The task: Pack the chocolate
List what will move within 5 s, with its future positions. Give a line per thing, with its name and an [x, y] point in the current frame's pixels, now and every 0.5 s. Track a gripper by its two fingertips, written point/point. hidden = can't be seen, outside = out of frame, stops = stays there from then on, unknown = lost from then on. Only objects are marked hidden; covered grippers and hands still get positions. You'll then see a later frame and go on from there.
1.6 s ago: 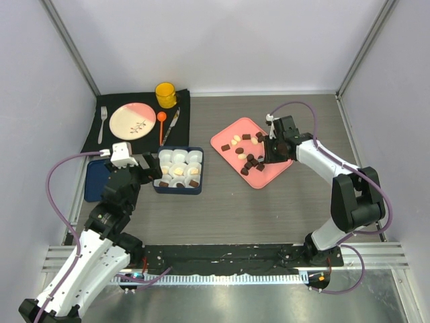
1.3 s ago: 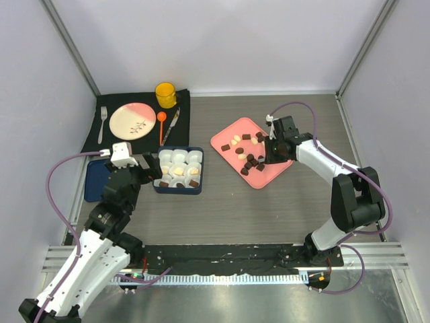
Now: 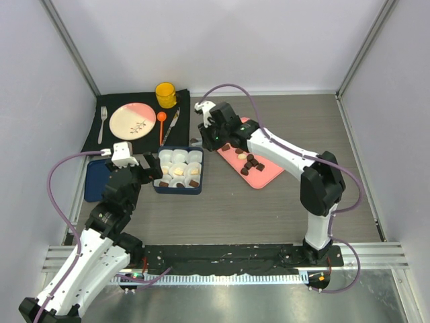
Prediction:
dark chocolate piece: [194, 141] [195, 148] [195, 155] [195, 158] stops
metal tongs: [205, 143] [205, 149] [205, 155] [204, 155] [207, 147] [238, 141] [257, 145] [256, 150] [256, 151] stops
robot's right gripper: [204, 146]/[208, 143] [201, 156]/[205, 153] [203, 159]/[207, 156] [203, 159]/[208, 155] [204, 153]/[208, 150] [237, 135]/[242, 133] [255, 150]/[260, 148] [252, 154]/[256, 152] [252, 154]/[256, 152] [252, 157]/[256, 155] [252, 161]/[256, 159]

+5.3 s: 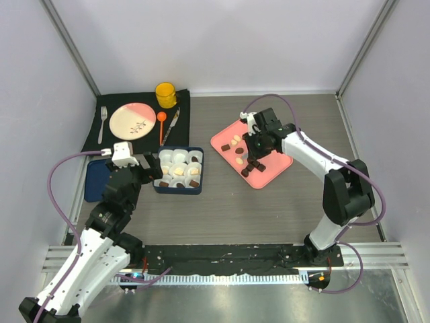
white oval chocolate: [239, 161] [239, 161] [239, 161] [239, 161] [239, 161] [231, 152] [197, 140] [185, 145] [177, 153] [177, 153] [176, 159]
metal tongs: [255, 153] [248, 155] [249, 155] [249, 156] [249, 157] [242, 150] [208, 141] [196, 146] [188, 153] stops
robot's right gripper: [250, 158]/[254, 156] [244, 159]/[249, 157] [245, 160]/[250, 157] [245, 160]/[250, 157] [244, 162]/[249, 159] [240, 156]/[244, 154] [207, 142]/[211, 139] [186, 157]/[190, 154] stops

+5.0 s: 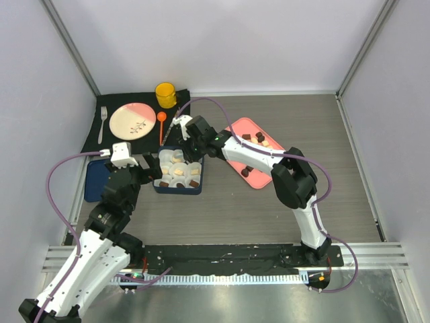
brown oval chocolate: hidden hidden [239, 151] [239, 151] [240, 152] [240, 155] [241, 155] [241, 155] [239, 155] [226, 146] [189, 144]
metal tongs: [188, 153] [192, 149] [234, 141] [248, 143] [250, 147] [253, 152] [254, 153] [251, 154] [249, 155] [236, 148] [200, 147]
robot's right gripper: [185, 158]/[190, 155] [188, 155]/[192, 152] [228, 137]/[233, 135] [244, 145]/[249, 143] [245, 149]/[249, 148] [250, 155]/[254, 153] [251, 152]/[256, 150] [246, 154]/[253, 152] [244, 160]/[249, 157] [238, 155]/[242, 153] [197, 145]/[201, 142]

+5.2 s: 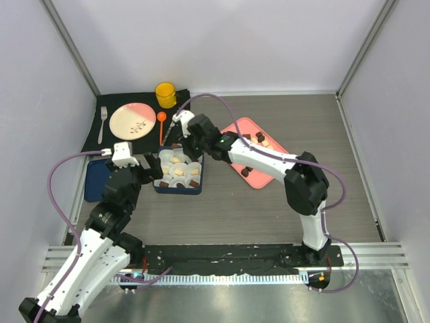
brown oval chocolate: [175, 145] [172, 150] [169, 154] [165, 159] stops
metal tongs: [187, 149] [182, 151] [178, 153] [174, 155] [180, 149] hidden hidden hidden [312, 167] stops
robot's left gripper: [134, 162]/[158, 158] [134, 162]/[158, 158] [134, 162]/[158, 158] [133, 162]/[158, 158] [133, 162]/[158, 157] [133, 162]/[158, 158] [134, 162]/[158, 158] [133, 162]/[158, 157] [134, 162]/[158, 158] [130, 163]/[154, 157] [121, 167]/[143, 157]
robot's right gripper: [185, 152]/[189, 149] [172, 158]/[176, 155] [173, 158]/[176, 155] [171, 158]/[176, 154] [178, 149]/[182, 146] [260, 128]/[264, 127] [309, 144]/[314, 145] [308, 162]/[314, 164] [304, 169]/[320, 175] [281, 155]/[300, 159] [268, 155]/[288, 157]

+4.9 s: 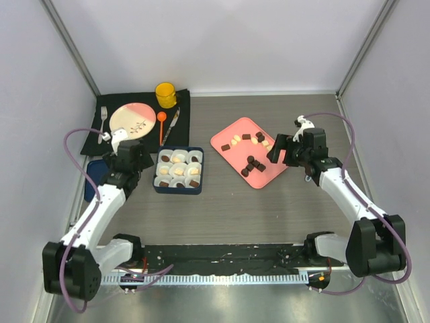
dark blue box lid: [106, 180] [107, 180] [109, 180] [111, 182] [111, 189] [110, 170] [133, 142] [161, 121] [175, 114] [180, 115] [177, 119]
robot's left gripper: [122, 167]/[144, 157] [120, 173]/[133, 165] [129, 180]/[136, 176] [138, 179]/[138, 179] [130, 172]/[130, 172] [122, 149]/[123, 149] [144, 130]/[144, 130] [170, 108]/[170, 108] [182, 100]/[182, 100] [187, 102]/[187, 102] [165, 120]/[173, 106]
robot's right gripper: [268, 155]/[287, 157] [263, 158]/[284, 158] [261, 161]/[282, 160] [259, 162]/[280, 160] [248, 166]/[267, 161] [225, 175]/[240, 163] [192, 167]/[205, 150] [180, 150]/[197, 134] [177, 137]/[191, 124] [183, 128]/[186, 125] [190, 129]/[192, 127]

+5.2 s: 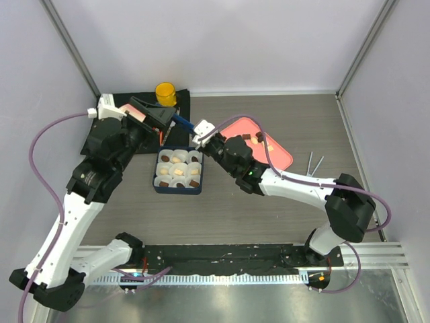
dark blue box lid: [176, 121] [183, 128] [187, 127] [186, 127] [186, 124] [194, 121] [206, 120] [214, 120] [216, 125] [204, 138] [190, 146]
robot's left gripper: [161, 125]/[173, 108] [171, 133]/[185, 118] [177, 131]/[185, 122] [182, 129]/[183, 127] [172, 124]/[174, 122] [187, 119]/[189, 118] [198, 125]/[199, 124] [201, 121]/[202, 120] [201, 123]/[202, 121] [176, 140]/[189, 131] [125, 159]/[145, 145]
robot's right gripper: [195, 130]/[197, 128] [199, 131]/[200, 129] [197, 133]/[198, 132] [194, 143]/[202, 133] [201, 165]/[217, 145] [226, 143]/[240, 136] [232, 126]/[234, 130] [231, 123]/[229, 130] [230, 123]/[229, 125] [217, 134]/[217, 135] [186, 142]/[186, 143]

